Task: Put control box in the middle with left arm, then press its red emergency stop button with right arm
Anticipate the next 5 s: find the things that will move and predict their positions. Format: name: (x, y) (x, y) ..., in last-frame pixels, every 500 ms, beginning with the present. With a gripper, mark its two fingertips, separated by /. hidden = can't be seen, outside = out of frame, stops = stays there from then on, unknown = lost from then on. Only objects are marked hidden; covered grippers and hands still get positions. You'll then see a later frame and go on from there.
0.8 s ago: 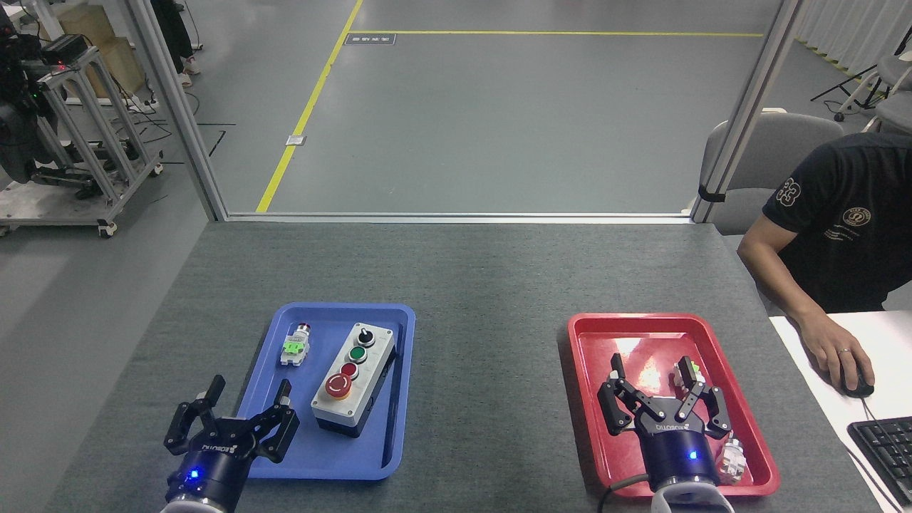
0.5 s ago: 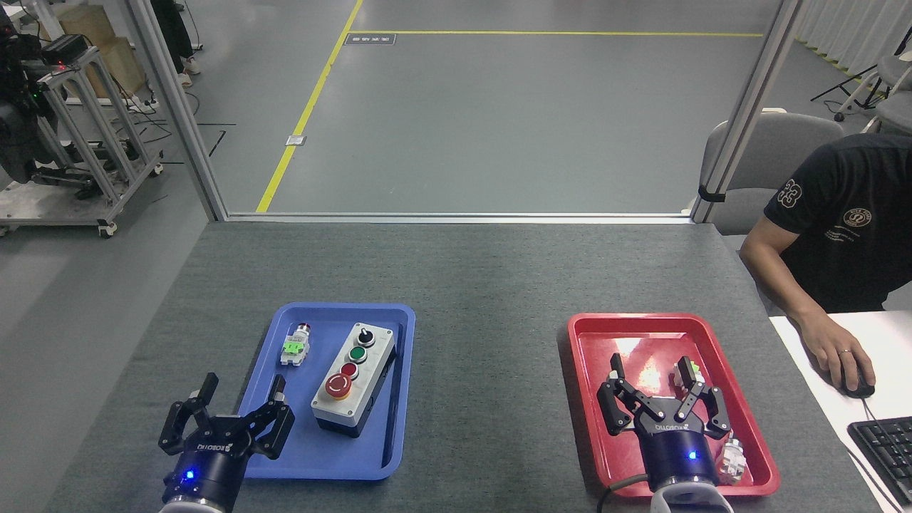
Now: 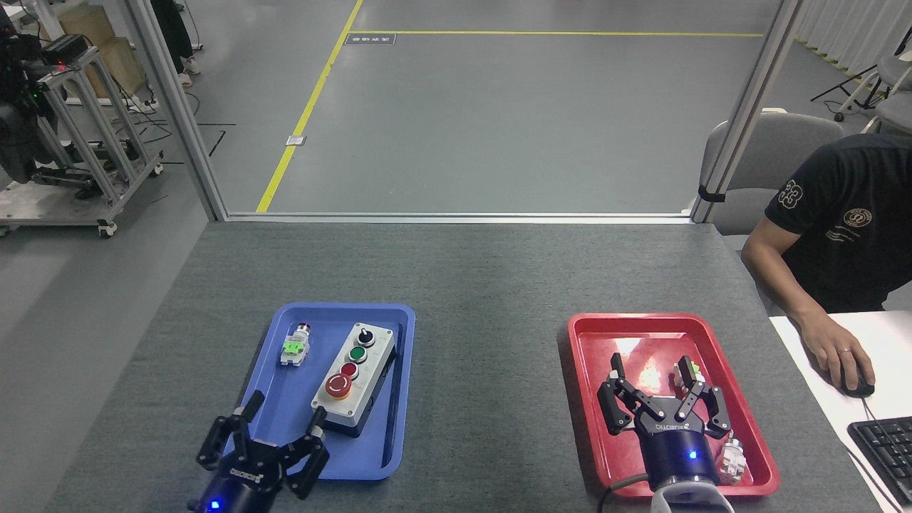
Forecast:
grey control box with buttons: (353, 378) (353, 378) (352, 376) (363, 374) (365, 368) (366, 362) (392, 348) (439, 339) (496, 380) (509, 400) (510, 405)
robot's left gripper: (267, 393)/(323, 407) (305, 389)/(357, 404) (305, 389)/(356, 402) (343, 398)/(392, 411) (338, 376)/(386, 387) (362, 369)/(362, 369) (357, 329)/(357, 329) (450, 355)/(450, 355) (487, 394)/(487, 394) (477, 399)/(529, 421) (411, 409)/(465, 436)
robot's right gripper: (678, 359)/(616, 357) (680, 359)/(617, 358) (679, 359)/(617, 358) (677, 359)/(615, 358) (676, 359)/(614, 358) (676, 359)/(614, 358) (677, 354)/(614, 352) (678, 351)/(616, 349) (679, 351)/(617, 349) (681, 350)/(619, 348) (654, 312)/(639, 312)

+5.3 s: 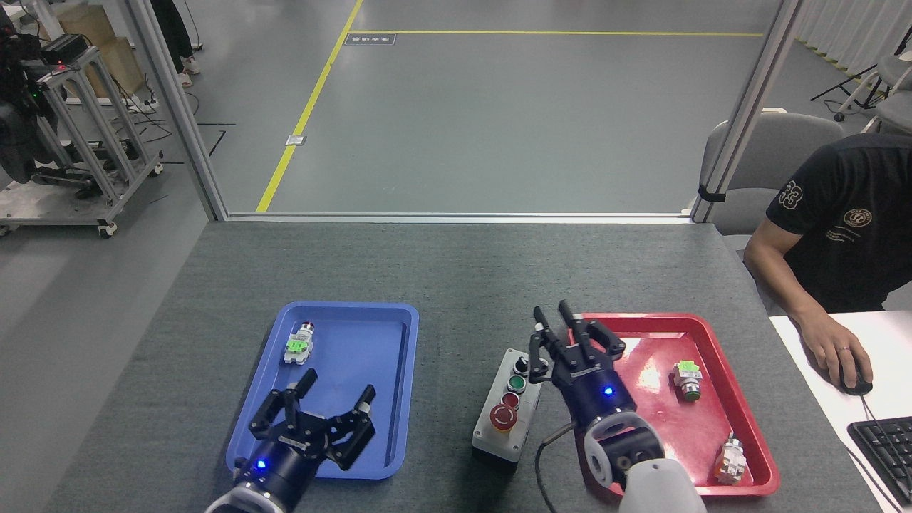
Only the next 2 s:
robot's left gripper: (306, 367)/(359, 379) (234, 339)/(286, 337) (224, 335)/(277, 331) stops
robot's right gripper: (538, 311)/(538, 311) (474, 370)/(474, 370) (479, 386)/(479, 386) (510, 344)/(462, 372) (638, 294)/(582, 300)

